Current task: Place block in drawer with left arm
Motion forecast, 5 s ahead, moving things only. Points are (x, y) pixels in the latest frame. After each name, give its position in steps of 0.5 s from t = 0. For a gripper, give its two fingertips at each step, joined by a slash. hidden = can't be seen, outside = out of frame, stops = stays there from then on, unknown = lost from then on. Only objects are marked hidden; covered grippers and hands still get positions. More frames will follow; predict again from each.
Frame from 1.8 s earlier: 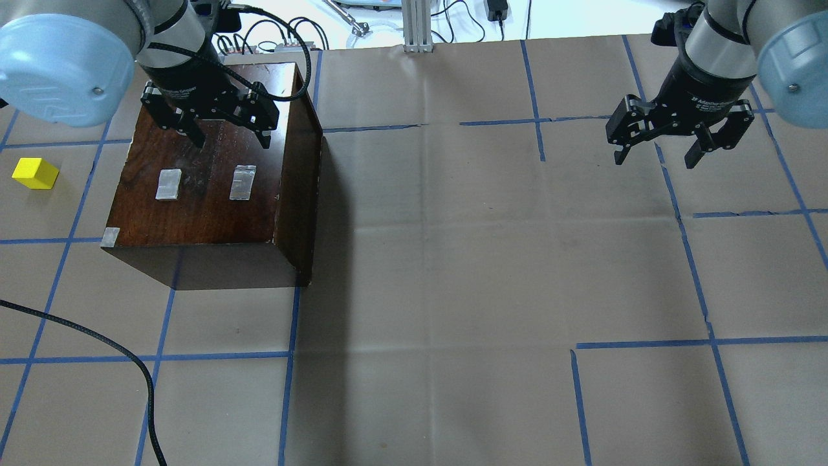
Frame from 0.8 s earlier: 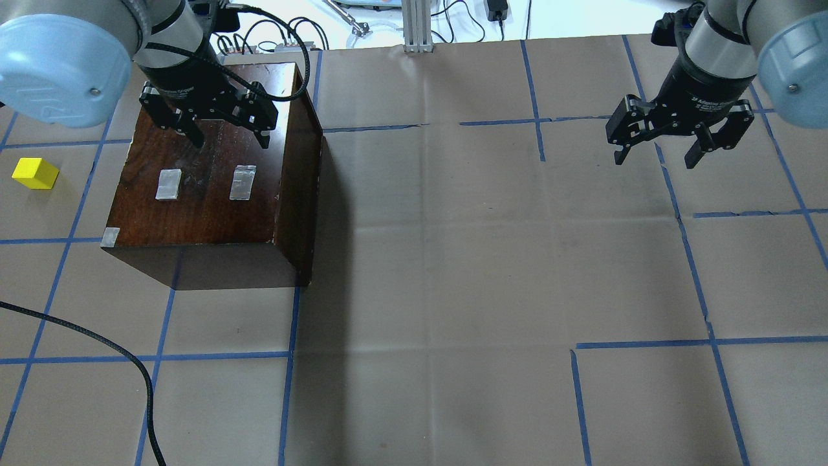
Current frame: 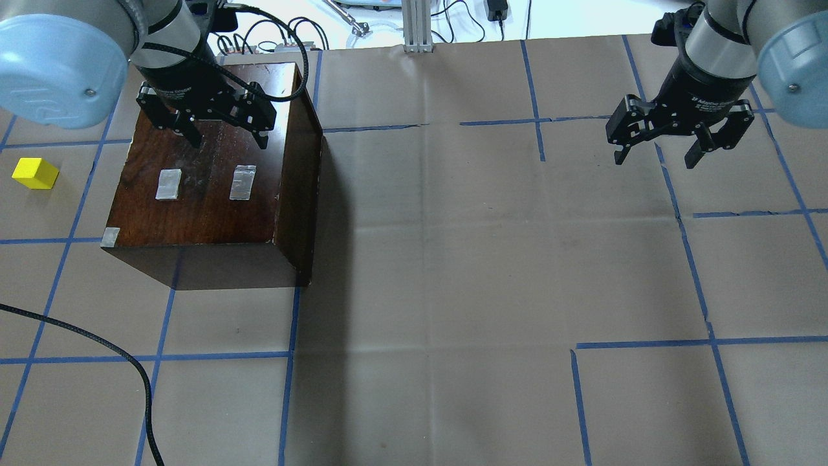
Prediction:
robot's left gripper: (199, 139)/(261, 139) (151, 132)/(215, 126) (86, 134)/(150, 126) (45, 152)/(103, 144) (43, 166)/(91, 154) (54, 172)/(98, 159) (76, 169)/(113, 158) (87, 174)/(121, 162) (102, 171)/(132, 157) (109, 177)/(139, 163) (111, 180)/(141, 166)

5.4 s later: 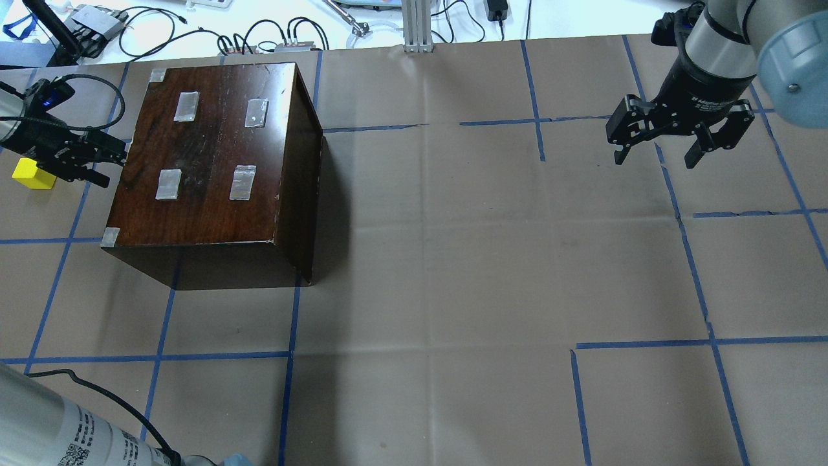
wooden drawer: (208, 173) (203, 173) (191, 174) (179, 175) (168, 175) (159, 176) (152, 176) (146, 176) (141, 177) stops
robot's left gripper: (110, 183)/(140, 170) (100, 188)/(133, 176) (87, 187)/(122, 177) (67, 188)/(104, 179) (52, 187)/(91, 180) (40, 189)/(79, 184) (31, 191)/(72, 187) (21, 191)/(63, 186) (11, 192)/(53, 188) (3, 188)/(46, 185) outside/(34, 167)

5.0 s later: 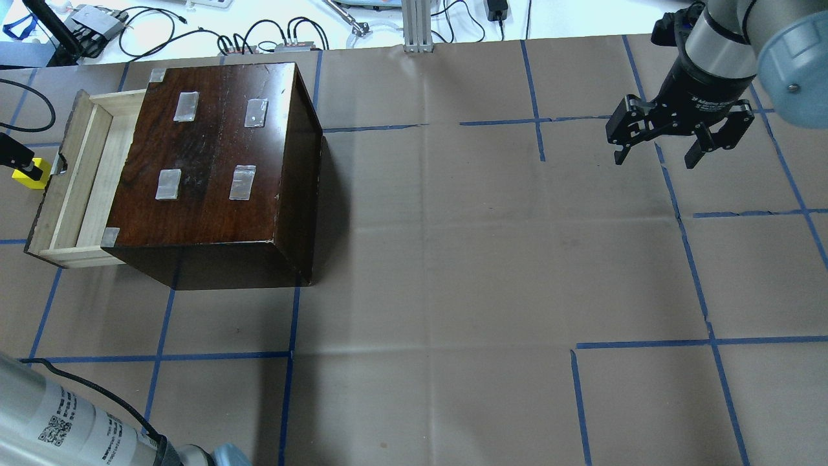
yellow block: (35, 173) (35, 173) (35, 173) (34, 173) (27, 171) (14, 161) (7, 145) (48, 162) (93, 181) (99, 185) (102, 184)
robot's left gripper: outside/(34, 168) (5, 166)/(45, 164) (9, 168)/(47, 165) (14, 174)/(49, 171) (24, 174)/(48, 172) outside/(2, 146) outside/(25, 150) (75, 169)/(101, 170) (100, 185)/(124, 185) stops

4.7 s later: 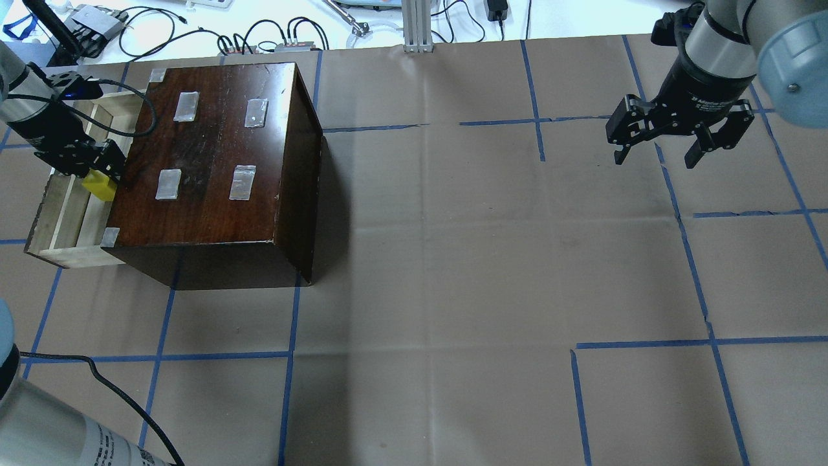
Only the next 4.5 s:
robot's left gripper: (105, 186)/(129, 186) (103, 183)/(127, 183) (95, 178)/(124, 178) (63, 154)/(101, 155) (94, 134)/(152, 129) (180, 151)/(242, 142) (207, 160)/(271, 152) (206, 169)/(270, 161) (207, 174)/(271, 165) (208, 176)/(271, 167)

